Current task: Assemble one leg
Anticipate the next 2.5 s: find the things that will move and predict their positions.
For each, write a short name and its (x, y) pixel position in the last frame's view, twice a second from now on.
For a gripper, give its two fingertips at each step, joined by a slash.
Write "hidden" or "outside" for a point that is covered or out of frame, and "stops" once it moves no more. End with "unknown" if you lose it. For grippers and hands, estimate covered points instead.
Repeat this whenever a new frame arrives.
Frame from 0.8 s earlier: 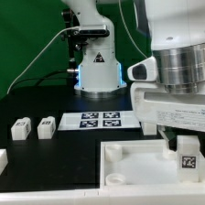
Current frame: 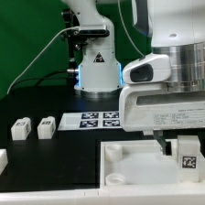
gripper: (172, 154)/outside (182, 153)/(201, 155) (186, 151)/(197, 158) (192, 151)/(191, 160) (193, 147)/(191, 164) (203, 129)/(203, 144)

